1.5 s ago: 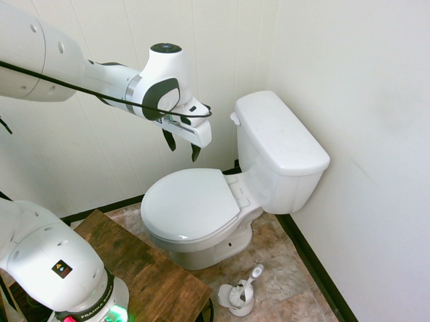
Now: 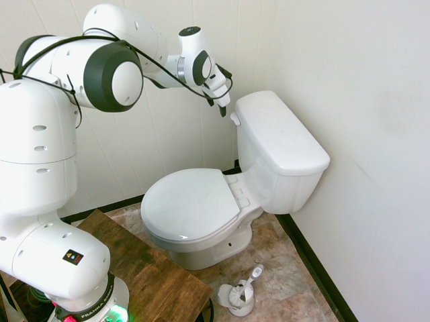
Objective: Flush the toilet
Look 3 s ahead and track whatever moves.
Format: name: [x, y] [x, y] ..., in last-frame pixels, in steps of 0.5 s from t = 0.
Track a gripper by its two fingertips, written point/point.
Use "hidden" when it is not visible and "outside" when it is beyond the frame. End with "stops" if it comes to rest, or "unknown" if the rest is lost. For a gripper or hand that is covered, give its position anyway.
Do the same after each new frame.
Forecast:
robot gripper: [224, 117]/[212, 106] [228, 116]/[219, 107] [233, 114]/[227, 108] [235, 115]/[231, 111] [235, 116]/[233, 115] [235, 119]/[234, 118] [235, 120]/[234, 119]

